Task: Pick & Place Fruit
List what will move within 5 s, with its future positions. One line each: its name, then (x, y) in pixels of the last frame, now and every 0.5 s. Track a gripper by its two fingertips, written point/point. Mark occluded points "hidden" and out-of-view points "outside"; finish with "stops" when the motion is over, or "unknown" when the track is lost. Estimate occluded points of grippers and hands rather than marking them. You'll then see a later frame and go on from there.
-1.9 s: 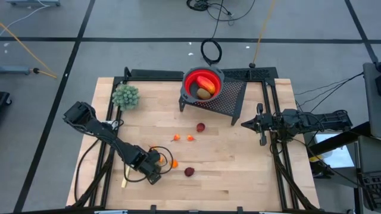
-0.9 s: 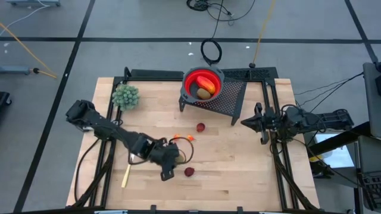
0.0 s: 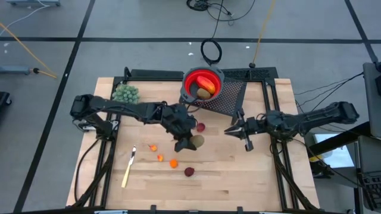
brown kiwi: (197, 141) (195, 139) (194, 140) (193, 141) (192, 142) (192, 141) (193, 141) (193, 142) (199, 139) (208, 132) (216, 126)
robot's left gripper: (196, 143)/(196, 149) (193, 143)/(193, 147) (191, 143)/(192, 148) (191, 145)/(192, 149) (190, 146)/(190, 150) (190, 146)/(190, 150) (190, 145)/(191, 149) (191, 142)/(192, 149) (190, 135)/(192, 142) (189, 127)/(191, 135) (190, 118)/(195, 127)
robot's right gripper: (224, 133)/(224, 131) (209, 137)/(208, 130) (203, 143)/(200, 130) (196, 146)/(191, 131) (192, 148)/(187, 134) (192, 147)/(188, 137) (192, 148)/(188, 138) (193, 149)/(189, 139) (194, 147)/(191, 137) (204, 140)/(202, 130) (217, 131)/(216, 121)

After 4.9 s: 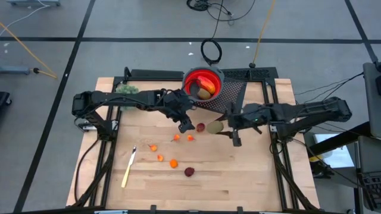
brown kiwi: (215, 127) (218, 121) (223, 117) (235, 124) (228, 121) (221, 107) (217, 95) (211, 84) (206, 78) (204, 77) (201, 77)
robot's left gripper: (189, 119)/(194, 128) (193, 114)/(199, 125) (196, 114)/(202, 126) (197, 114)/(202, 126) (198, 113)/(203, 125) (199, 114)/(204, 126) (200, 113)/(204, 126) (191, 108)/(194, 122) (183, 105)/(186, 119) (172, 105)/(175, 118) (156, 104)/(159, 117)
robot's right gripper: (215, 132)/(214, 122) (220, 122)/(221, 115) (223, 121)/(220, 118) (243, 129)/(232, 124) (230, 126)/(223, 119) (219, 111)/(219, 104) (213, 100)/(216, 94) (208, 87)/(211, 81) (201, 81)/(205, 76) stops

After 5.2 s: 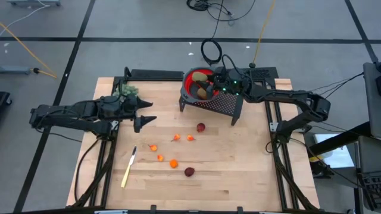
brown kiwi: (199, 77) (198, 79) (197, 78) (196, 81) (198, 83) (198, 84) (198, 85) (196, 86) stops
robot's right gripper: (196, 81)/(200, 76) (195, 83)/(199, 78) (193, 82)/(197, 77) (194, 85)/(198, 79) (196, 87)/(200, 80) (195, 89)/(199, 82) (196, 89)/(199, 82) (195, 90)/(200, 82) (197, 91)/(199, 87) (204, 100)/(204, 100) (218, 109)/(218, 109)

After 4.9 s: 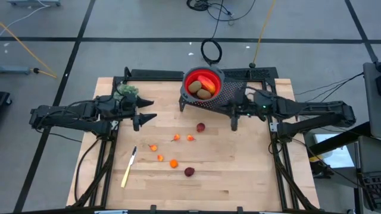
robot's left gripper: (155, 103)/(158, 115) (165, 107)/(168, 117) (173, 117)/(180, 127) (172, 131)/(183, 140) (175, 142)/(186, 149) (186, 157)/(195, 165) (190, 168)/(200, 177) (186, 169)/(197, 178) (188, 166)/(194, 179) (188, 165)/(191, 180) (187, 165)/(190, 179)
robot's right gripper: (214, 107)/(214, 107) (232, 115)/(232, 115) (242, 116)/(242, 116) (245, 118)/(245, 118) (245, 119)/(245, 119) (245, 119)/(245, 119) (245, 121)/(245, 121) stops

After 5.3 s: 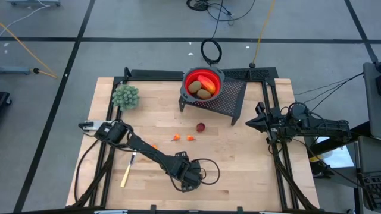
dark red pomegranate: hidden hidden hidden hidden (204, 149) (201, 159) (192, 166) (196, 157) (203, 149) (206, 138) (200, 115)
robot's left gripper: (188, 165)/(190, 179) (189, 166)/(192, 176) (187, 163)/(189, 170) (191, 150)/(194, 157) (211, 145)/(211, 154) (213, 158)/(206, 169) (200, 170)/(189, 181) (203, 144)/(194, 157) (204, 133)/(196, 146) (212, 134)/(213, 144) (204, 107)/(207, 116)

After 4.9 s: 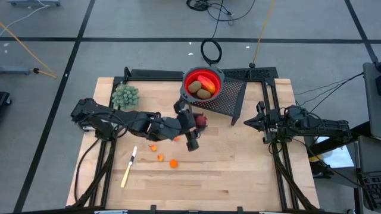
dark red pomegranate: (199, 121) (200, 96) hidden hidden hidden hidden (199, 94) stops
robot's left gripper: (204, 115)/(208, 124) (205, 90)/(207, 99) (202, 76)/(205, 83) (205, 82)/(207, 89) (202, 87)/(204, 94) (203, 89)/(205, 95) (202, 86)/(204, 96) (189, 89)/(193, 97) (179, 119)/(182, 123) (176, 134)/(181, 137) (155, 142)/(161, 143)

